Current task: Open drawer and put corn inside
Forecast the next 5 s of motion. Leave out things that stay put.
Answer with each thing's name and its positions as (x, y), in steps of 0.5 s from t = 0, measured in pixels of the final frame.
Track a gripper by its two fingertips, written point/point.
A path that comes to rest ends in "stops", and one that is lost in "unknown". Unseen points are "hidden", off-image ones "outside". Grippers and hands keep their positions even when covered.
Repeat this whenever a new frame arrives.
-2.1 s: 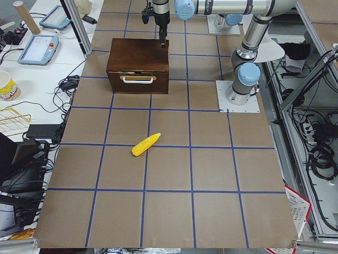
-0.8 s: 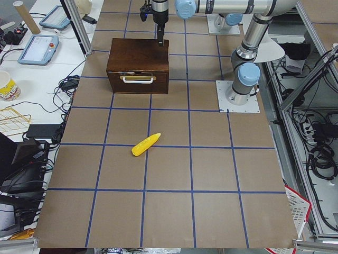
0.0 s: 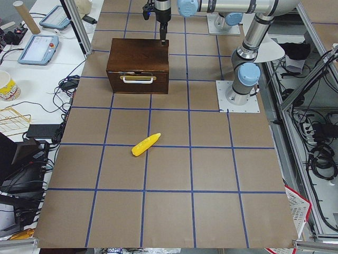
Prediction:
robot's left gripper: (164, 45)/(165, 35) (164, 44)/(166, 33) (164, 44)/(165, 34) (162, 48)/(162, 37) (156, 62)/(156, 48) (149, 82)/(151, 67) (142, 91)/(145, 76) (139, 94)/(143, 79) (138, 94)/(141, 79) (138, 95)/(140, 81) (137, 95)/(138, 81)

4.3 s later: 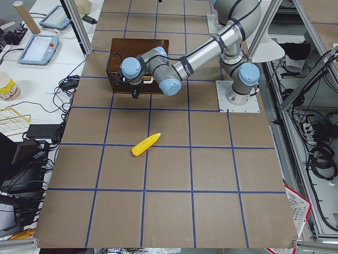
robot's left gripper: (138, 94)/(140, 80) (137, 96)/(139, 81) (137, 96)/(138, 81) (138, 97)/(139, 82) (138, 96)/(140, 82) (140, 97)/(141, 82) (140, 97)/(141, 83) (139, 99)/(140, 84) (138, 103)/(138, 88) (138, 105)/(138, 91) (138, 107)/(138, 93)

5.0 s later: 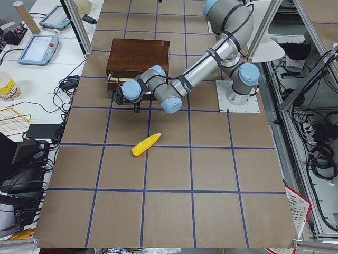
robot's left gripper: (138, 107)/(138, 93) (139, 110)/(138, 95) (138, 112)/(138, 97) (139, 113)/(138, 98) (139, 115)/(138, 100) (140, 116)/(138, 101) (140, 115)/(138, 100) (138, 113)/(136, 97) (137, 122)/(134, 106) (141, 136)/(135, 121) (145, 143)/(139, 129)

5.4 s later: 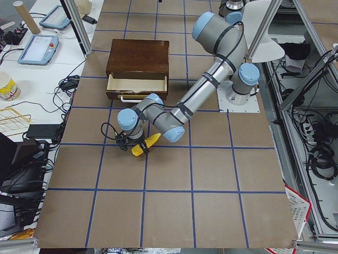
yellow corn cob: (146, 144) (145, 143) (144, 142) (144, 140) (140, 120) (137, 99) (134, 82) (137, 83) (139, 84) stops
robot's left gripper: (146, 150)/(139, 137) (146, 153)/(139, 141) (145, 153)/(139, 144) (141, 145)/(139, 141) (133, 125)/(132, 121) (129, 100)/(130, 96) (127, 84)/(128, 80) (129, 82)/(130, 78) (132, 86)/(133, 82) (134, 88)/(135, 83) (131, 90)/(135, 79)

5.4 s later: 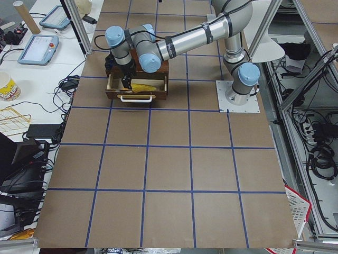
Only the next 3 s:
robot's left gripper: (131, 89)/(135, 76) (131, 75)/(136, 63) (136, 53)/(140, 42) (144, 44)/(148, 34) (152, 45)/(156, 35) (156, 45)/(158, 35) (156, 46)/(158, 36)

